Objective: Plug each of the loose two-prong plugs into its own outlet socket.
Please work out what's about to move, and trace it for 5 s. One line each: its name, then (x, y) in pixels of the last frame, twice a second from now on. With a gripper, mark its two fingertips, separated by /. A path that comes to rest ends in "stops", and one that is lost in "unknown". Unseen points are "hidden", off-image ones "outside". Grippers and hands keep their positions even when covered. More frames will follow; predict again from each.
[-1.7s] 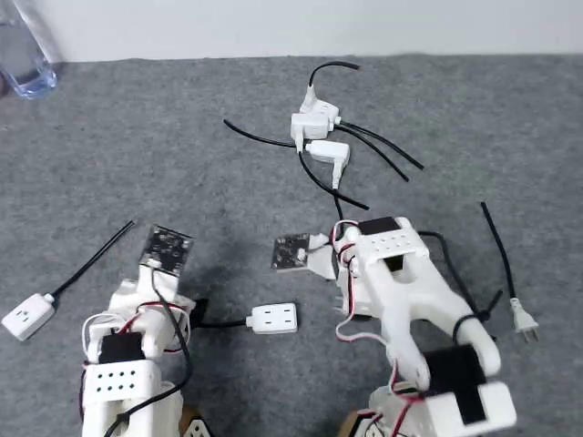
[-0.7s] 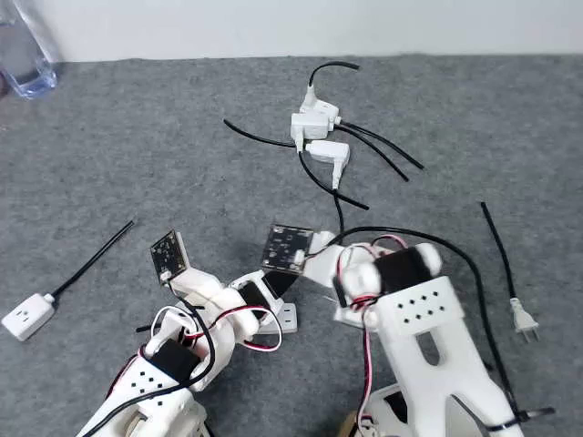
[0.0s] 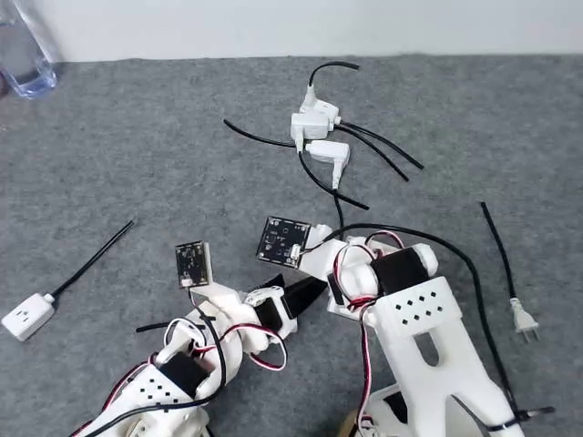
white two-prong plug with black cord: hidden (399, 319) hidden hidden hidden (371, 290) (358, 292) (337, 295) (316, 303) stops
left gripper: (328, 278)/(281, 274) (328, 272)/(281, 270) (325, 273)/(280, 271) (319, 274)/(276, 271) (267, 236)/(224, 249) (254, 224)/(210, 243) (263, 228)/(218, 244) (265, 229)/(219, 245) (266, 229)/(220, 245) (245, 226)/(201, 247) (222, 243)/(177, 263)
right gripper: (353, 309)/(359, 292) (352, 305)/(359, 288) (349, 304)/(357, 288) (349, 304)/(357, 288) (359, 303)/(366, 286) (361, 294)/(368, 277) (348, 291)/(356, 271) (328, 299)/(336, 274) (342, 295)/(349, 269) (329, 291)/(345, 268) (304, 289)/(326, 269)

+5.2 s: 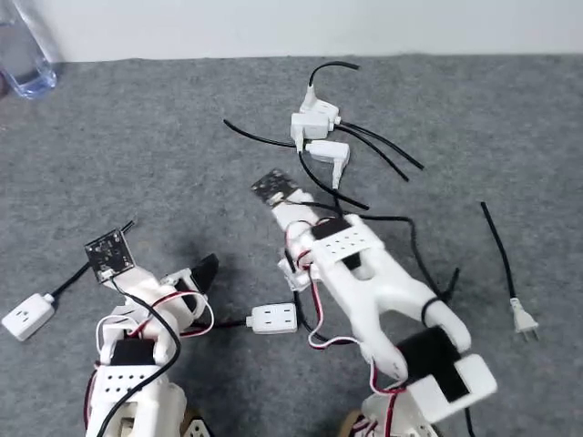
white two-prong plug with black cord: (312, 305) (312, 304) (312, 303) (312, 303) (321, 293) (401, 246) (426, 244) (415, 271) (409, 294) (409, 308) (407, 308)
right gripper: (296, 287)/(318, 269) (288, 289)/(310, 271) (281, 290)/(302, 272) (285, 290)/(300, 280) (291, 275)/(306, 265) (383, 229)/(396, 217) (407, 236)/(417, 223) (387, 278)/(393, 263) (372, 314)/(374, 296) (368, 333)/(368, 310) (375, 322)/(380, 303)

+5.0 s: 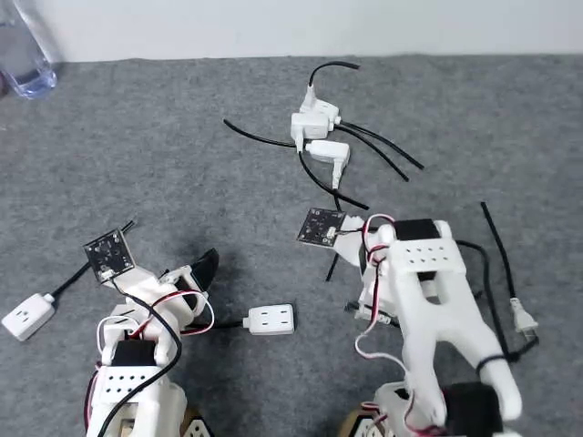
white two-prong plug with black cord: (407, 308) (412, 317) (414, 326) (414, 330) (405, 342) (403, 344) (403, 344) (410, 338) (409, 338) (412, 358) (412, 360)
right gripper: (375, 322)/(380, 303) (377, 320)/(380, 303) (371, 331)/(372, 314) (367, 339)/(367, 316) (379, 359)/(376, 327) (378, 362)/(374, 330) (373, 357)/(370, 333) (371, 346)/(369, 328) (371, 344)/(370, 328) (380, 364)/(379, 348) (380, 371)/(377, 355)

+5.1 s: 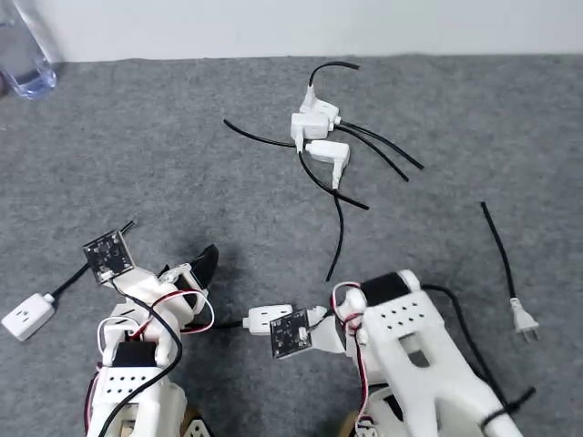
white two-prong plug with black cord: (412, 359) hidden hidden (404, 328) hidden hidden (408, 324) stops
right gripper: (379, 371)/(376, 355) (380, 383)/(373, 351) (377, 380)/(367, 342) (374, 375)/(363, 335) (370, 367)/(362, 332) (368, 361)/(362, 331) (368, 357)/(362, 329) (368, 356)/(362, 329) (368, 355)/(362, 328) (370, 352)/(365, 325) (373, 349)/(368, 323)

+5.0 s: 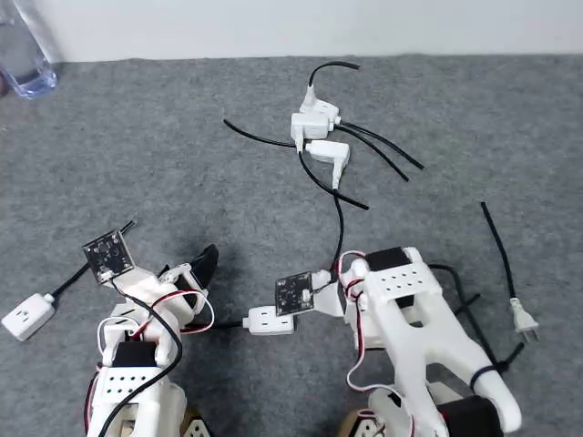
white two-prong plug with black cord: (406, 320) (407, 321) (408, 322) (408, 325) (407, 330) (408, 331) (408, 330) (408, 330) (408, 332) (407, 334) (394, 333)
left gripper: (214, 245)/(168, 265) (214, 245)/(168, 265) (214, 245)/(168, 265) (214, 245)/(168, 265) (214, 245)/(168, 265) (214, 245)/(168, 265) (214, 245)/(168, 265) (214, 245)/(168, 265) (214, 245)/(168, 265) (214, 245)/(168, 265) (241, 249)/(194, 262)
right gripper: (373, 349)/(368, 323) (371, 352)/(366, 324) (369, 356)/(363, 325) (369, 361)/(362, 325) (372, 357)/(366, 322) (369, 354)/(364, 321) (367, 350)/(364, 321) (367, 350)/(364, 322) (366, 345)/(364, 322) (366, 342)/(364, 323) (355, 325)/(360, 309)

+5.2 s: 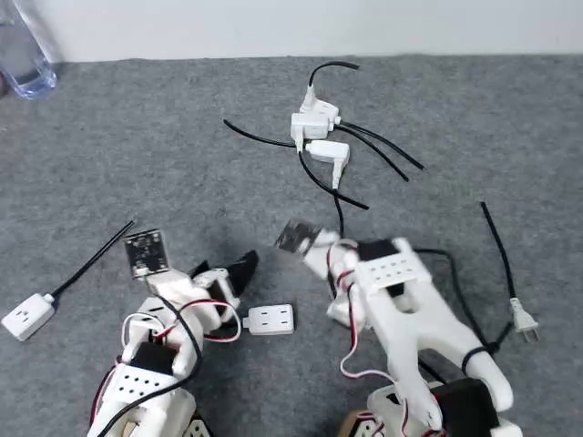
white two-prong plug with black cord: (387, 332) (364, 317) (355, 313) (354, 312) (356, 313) (357, 314) hidden hidden hidden hidden (357, 360)
left gripper: (255, 251)/(207, 261) (288, 247)/(242, 258) (298, 255)/(253, 258) (297, 256)/(255, 254) (295, 256)/(257, 251) (302, 264)/(258, 262) (303, 276)/(247, 283) (218, 239)/(168, 269) (149, 211)/(103, 259) (151, 214)/(103, 262) (161, 217)/(112, 264)
right gripper: (350, 317)/(358, 302) (327, 292)/(340, 279) (315, 288)/(329, 275) (312, 287)/(326, 274) (311, 286)/(324, 273) (310, 286)/(323, 273) (306, 279)/(320, 265) (308, 284)/(319, 268) (308, 295)/(314, 278) (296, 326)/(297, 309) (285, 339)/(284, 321)

